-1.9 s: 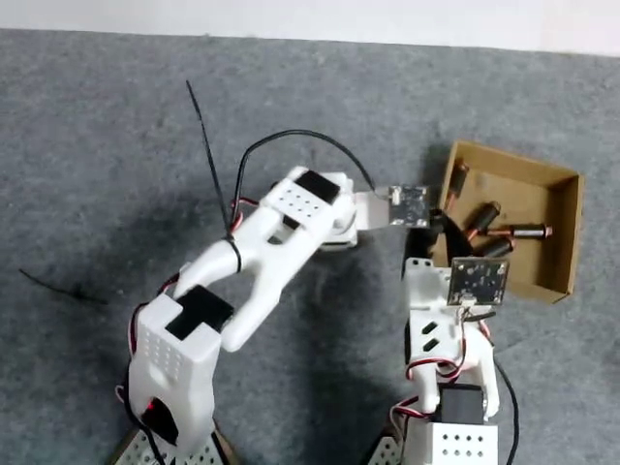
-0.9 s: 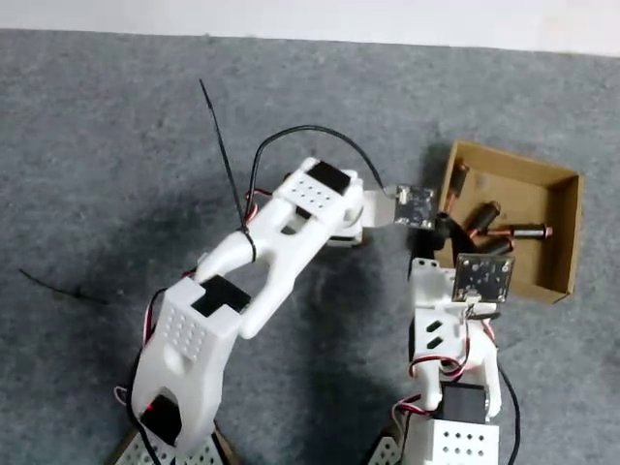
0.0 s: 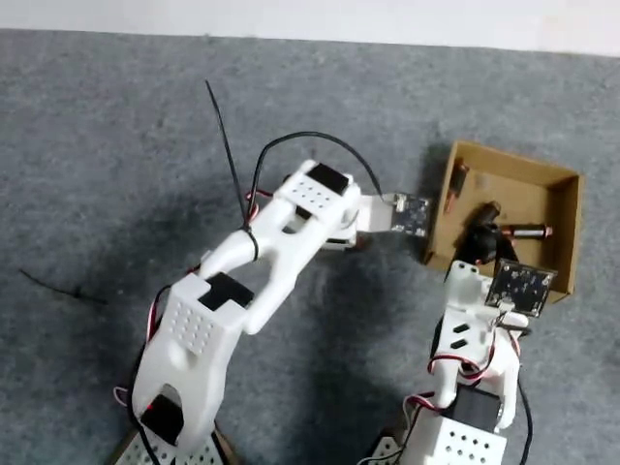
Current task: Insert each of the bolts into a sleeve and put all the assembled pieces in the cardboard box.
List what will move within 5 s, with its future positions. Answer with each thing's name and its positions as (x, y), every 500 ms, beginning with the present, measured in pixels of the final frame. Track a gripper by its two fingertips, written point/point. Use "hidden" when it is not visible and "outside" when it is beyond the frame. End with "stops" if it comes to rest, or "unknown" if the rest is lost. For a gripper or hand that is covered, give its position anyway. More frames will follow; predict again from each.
copper-coloured bolt: hidden hidden hidden hidden hidden (262, 212) (268, 205) (278, 206) (277, 214) stops
black sleeve: (483, 239) (483, 239) (481, 238) (463, 241) (423, 237) (353, 236) (313, 250) (315, 254) (314, 256) (309, 260) (309, 261)
left gripper: (316, 210)/(316, 225) (316, 212)/(316, 226) (316, 211)/(319, 225) (295, 212)/(303, 224) (271, 212)/(285, 220) (255, 208)/(276, 210) (262, 204)/(284, 201) (269, 204)/(288, 201) (265, 212)/(286, 207) stops
right gripper: (476, 228)/(497, 230) (476, 228)/(497, 230) (473, 227)/(494, 229) (455, 231)/(476, 231) (414, 228)/(436, 226) (342, 230)/(364, 222) (300, 244)/(321, 233) (298, 247)/(319, 236) (297, 250)/(318, 238) (293, 254)/(313, 242) (293, 254)/(313, 242)

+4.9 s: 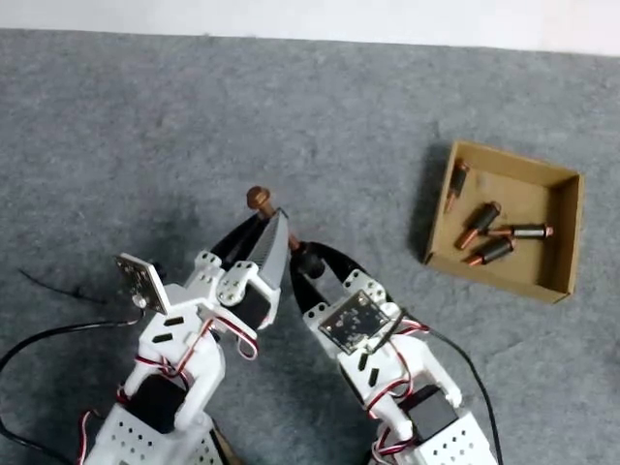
copper-coloured bolt: (273, 217) (283, 226) (294, 235) (300, 248) (332, 250) (416, 228) (488, 190) hidden (507, 235) stops
black sleeve: (309, 261) (309, 261) (309, 262) (310, 263) (333, 255) (416, 231) (487, 192) hidden (514, 232) stops
assembled bolt with shiny black sleeve: (520, 232) (520, 232) (520, 232) (520, 232) (520, 232) (520, 232) hidden hidden (525, 248) stops
assembled bolt with black sleeve: (491, 252) (491, 252) (491, 252) (491, 252) (491, 252) (491, 252) hidden (491, 252) (497, 259) (501, 264) (501, 264)
left gripper: (262, 213)/(281, 208) (272, 224)/(292, 220) (283, 235)/(302, 232) (289, 243)/(310, 243) (226, 215)/(286, 217) (188, 208)/(219, 213) (166, 206)/(179, 212) (158, 207)/(169, 213) (152, 207)/(163, 213) (156, 226)/(164, 232) (166, 275)/(174, 278)
right gripper: (293, 254)/(313, 242) (293, 254)/(313, 243) (293, 255)/(313, 243) (294, 256)/(316, 243) (317, 244)/(340, 232) (399, 219)/(425, 214) (471, 182)/(499, 183) (500, 182)/(527, 186) (462, 195)/(503, 197) (413, 214)/(458, 212) (397, 272)/(430, 270)

